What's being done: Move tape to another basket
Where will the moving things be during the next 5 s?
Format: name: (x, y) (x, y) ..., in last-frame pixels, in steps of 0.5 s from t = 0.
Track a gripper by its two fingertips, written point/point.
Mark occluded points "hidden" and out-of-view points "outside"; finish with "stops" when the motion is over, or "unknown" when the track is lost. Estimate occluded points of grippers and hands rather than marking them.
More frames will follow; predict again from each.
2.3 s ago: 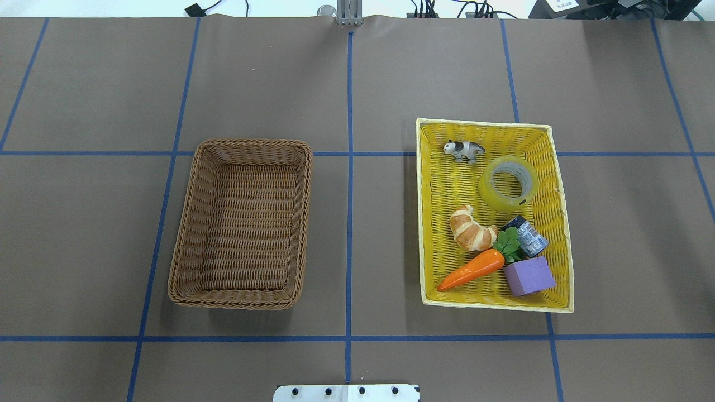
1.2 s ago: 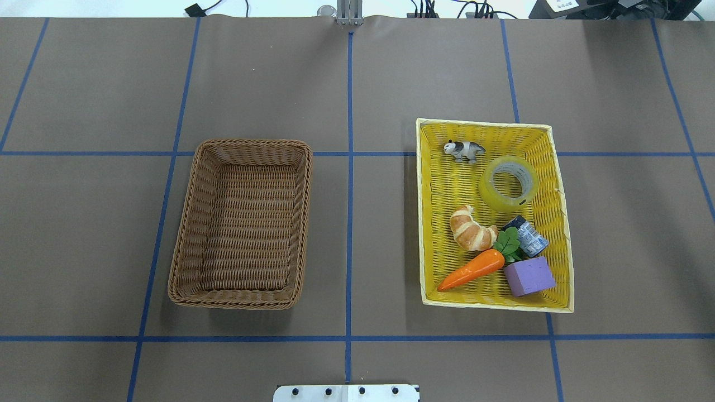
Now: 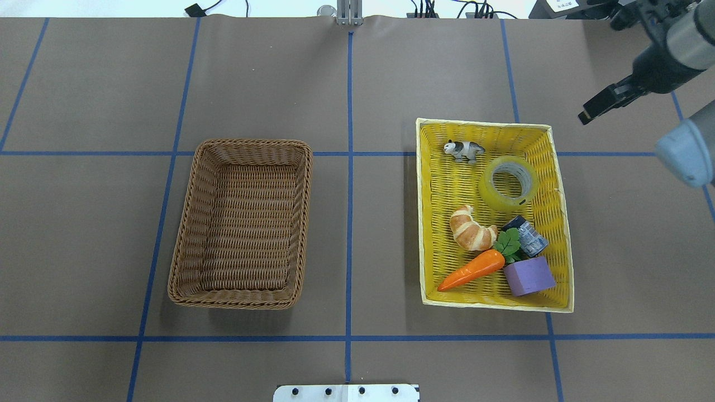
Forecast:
yellow tape roll: (508, 182) (508, 182) (508, 182) (508, 182) (508, 182) (505, 180) (484, 161) (453, 130) (409, 123) (372, 139) (357, 160)
robot's left gripper: outside outside outside outside outside outside outside outside outside (51, 86)/(68, 68) (175, 111)/(180, 70)
robot's right gripper: (585, 119)/(620, 102) (533, 160)/(563, 139) (516, 173)/(544, 153) (511, 178)/(538, 157) (511, 185)/(536, 165) (517, 178)/(524, 172) (511, 156)/(518, 151) (472, 127)/(481, 125) (430, 122)/(438, 123) (389, 144)/(395, 147) (368, 175)/(374, 178)

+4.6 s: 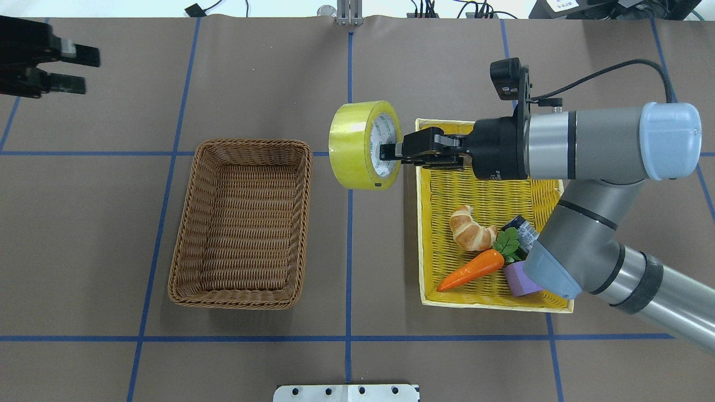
yellow tape roll: (365, 145) (355, 165) (344, 184) (336, 207) (323, 226) (311, 227) (317, 227) (304, 211) (274, 171) (235, 170) (221, 206)
robot's left gripper: (84, 85)/(97, 60) (195, 121)/(197, 78) (270, 173)/(263, 133) (300, 196)/(291, 157) (311, 212)/(304, 175) (321, 210)/(319, 194) (317, 208)/(316, 197) (301, 185)/(300, 174) (274, 152)/(278, 144) (245, 156)/(254, 153) (236, 200)/(246, 200)
robot's right gripper: (382, 152)/(388, 155) (366, 180)/(371, 183) (358, 194)/(362, 199) (351, 213)/(355, 217) (341, 234)/(345, 238) (334, 225)/(347, 240) (343, 220)/(359, 242) (417, 176)/(432, 195) (493, 86)/(513, 92) (548, 34)/(580, 32) (601, 46)/(637, 33)

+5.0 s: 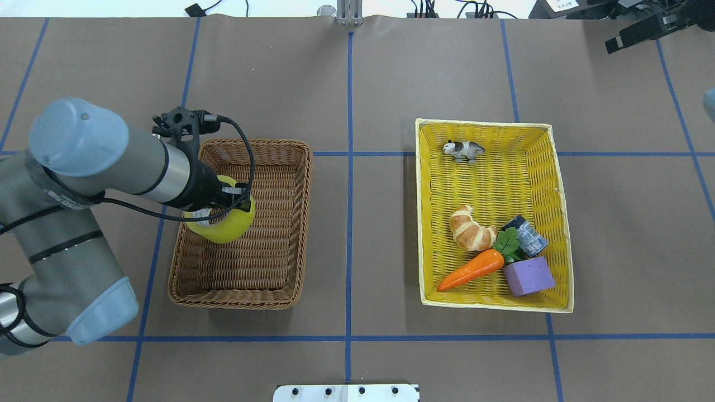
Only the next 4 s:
yellow tape roll: (220, 210) (231, 221) (241, 231) stops
robot's left gripper: (237, 204)/(248, 204) (236, 214)/(263, 215) (180, 186)/(230, 189) (12, 148)/(70, 158) outside outside outside outside outside
robot's right gripper: (606, 47)/(642, 35) (642, 64)/(681, 50) (712, 78)/outside outside outside outside outside stops

